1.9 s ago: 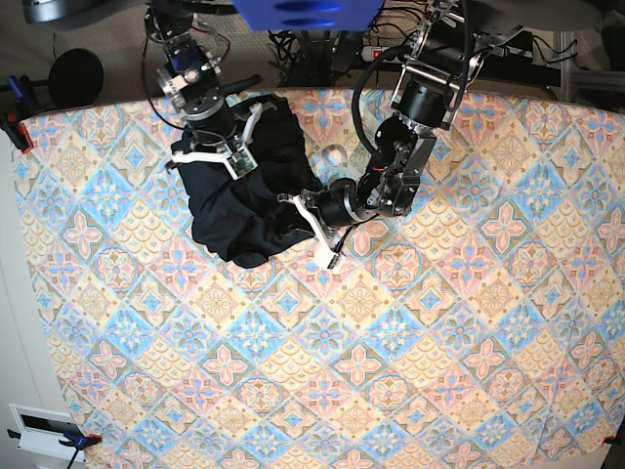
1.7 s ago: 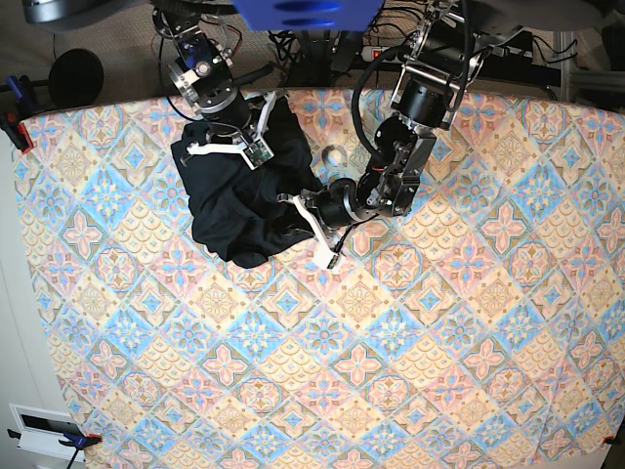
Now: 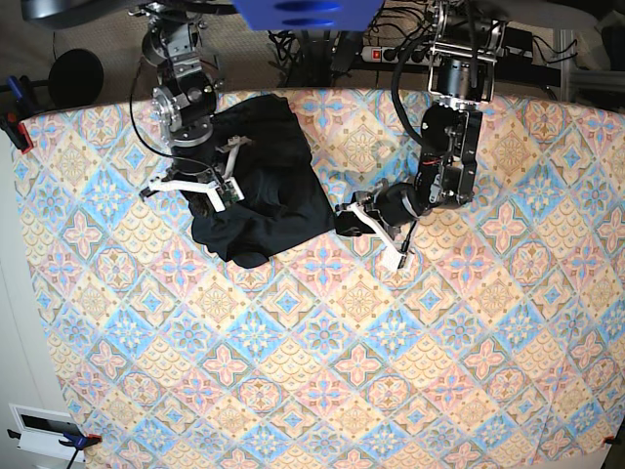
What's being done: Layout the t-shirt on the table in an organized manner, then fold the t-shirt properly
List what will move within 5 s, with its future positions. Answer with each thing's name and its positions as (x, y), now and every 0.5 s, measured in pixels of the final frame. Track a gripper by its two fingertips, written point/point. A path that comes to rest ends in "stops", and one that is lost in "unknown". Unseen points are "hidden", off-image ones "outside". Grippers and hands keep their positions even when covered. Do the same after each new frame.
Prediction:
robot's left gripper: (334, 228)/(329, 228) (334, 227)/(329, 227) (337, 225)/(332, 225) (336, 223)/(331, 223) (337, 224)/(332, 224) (340, 221)/(335, 221) (340, 220)/(335, 220) (338, 220)/(333, 220) (304, 190)/(299, 187) (306, 186)/(301, 184) (302, 193)/(297, 190)
robot's right gripper: (197, 208)/(197, 208) (215, 193)/(215, 193) (263, 176)/(263, 176) (198, 195)/(198, 195) (211, 177)/(211, 177) (224, 180)/(224, 180) (232, 225)/(232, 225) (206, 242)/(204, 243) (126, 221)/(125, 222) (123, 181)/(123, 181) (150, 161)/(150, 161)

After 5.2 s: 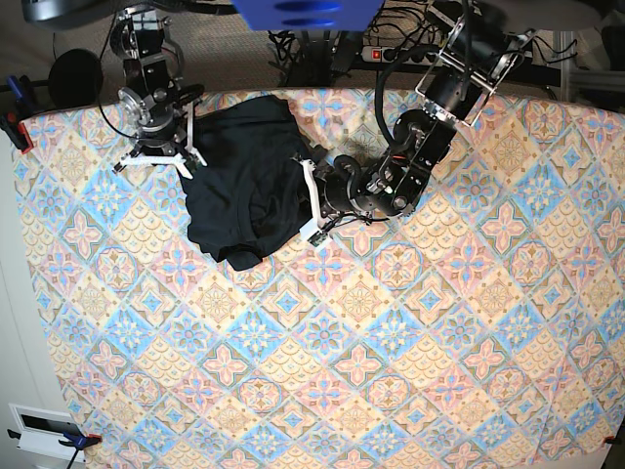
black t-shirt: (245, 182) (241, 187) (247, 194) (247, 194) (248, 193) (255, 196) (265, 201) (276, 206) (280, 211) (287, 214) (295, 216)
robot's left gripper: (302, 194)/(297, 191) (292, 205)/(287, 201) (294, 224)/(289, 221) (317, 254)/(311, 251) (327, 243)/(322, 240) (326, 240)/(321, 238) (326, 240)/(321, 238) (336, 241)/(330, 238) (356, 241)/(351, 239) (361, 243)/(355, 241) (376, 249)/(371, 248)
robot's right gripper: (162, 154)/(162, 154) (179, 136)/(179, 136) (215, 127)/(215, 128) (233, 118)/(233, 118) (172, 136)/(172, 136) (181, 152)/(181, 152) (208, 125)/(208, 125) (252, 142)/(252, 142) (258, 156)/(258, 156) (284, 145)/(284, 145) (317, 172)/(317, 173)

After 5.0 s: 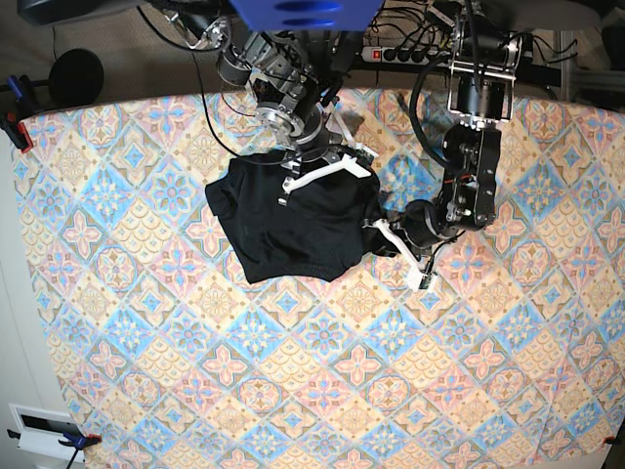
black t-shirt: (295, 216) (295, 216) (295, 216) (296, 215) (297, 214) (298, 213) (297, 213) (297, 212) (283, 214) (247, 219) (196, 223)
robot's left gripper: (376, 249)/(371, 248) (377, 239)/(372, 239) (378, 224)/(374, 223) (392, 201)/(391, 201) stops
robot's right gripper: (317, 172)/(317, 173) (316, 175)/(316, 175) (295, 158)/(294, 160) (211, 192)/(211, 192) (221, 201)/(221, 201) (295, 217)/(295, 217) (307, 232)/(307, 232) (318, 198)/(318, 198) (278, 201)/(278, 201) (237, 206)/(237, 206) (169, 218)/(169, 218)

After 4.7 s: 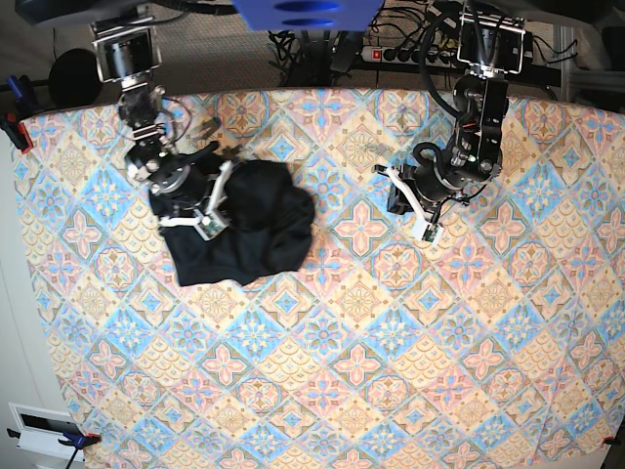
black t-shirt: (233, 221) (172, 224) (110, 228) (106, 219) (102, 210) (100, 206) (102, 203) (106, 201) (111, 199) (115, 197) (115, 197)
robot's right gripper: (221, 210)/(221, 210) (140, 216)/(140, 216) (106, 209)/(106, 209) (107, 207)/(107, 207) (100, 182)/(100, 182) (97, 180)/(97, 180) (98, 191)/(98, 191) (108, 207)/(108, 207) (52, 261)/(52, 261) (32, 205)/(32, 205) (74, 118)/(74, 118)

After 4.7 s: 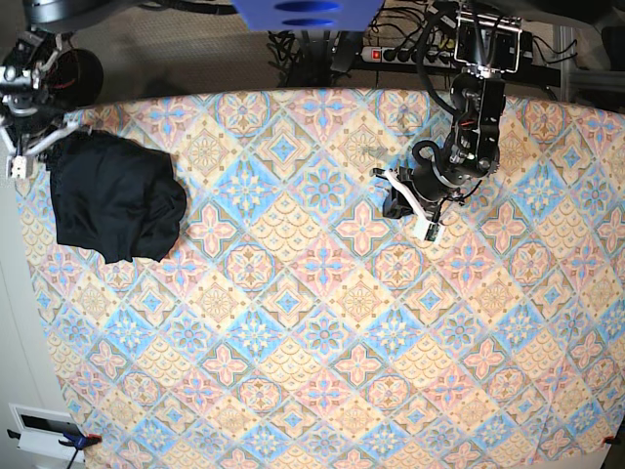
black t-shirt: (115, 197) (115, 197) (115, 197) (115, 198) (115, 199) (114, 203) (111, 212) stops
robot's left gripper: (391, 201)/(390, 200) (389, 201)/(389, 201) (390, 201)/(389, 201) (390, 201)/(390, 201) (390, 202)/(390, 201) (390, 201)/(390, 201) (390, 201)/(390, 201) (390, 199)/(390, 199) (382, 170)/(381, 169) (367, 69)/(366, 69) (392, 1)/(391, 1)
robot's right gripper: (50, 155)/(50, 155) (108, 114)/(108, 114) (121, 97)/(121, 97) (116, 105)/(116, 105) (119, 115)/(119, 115) (110, 134)/(109, 134) (98, 144)/(98, 144) (80, 143)/(80, 143) (36, 121)/(36, 121) (67, 60)/(67, 60) outside

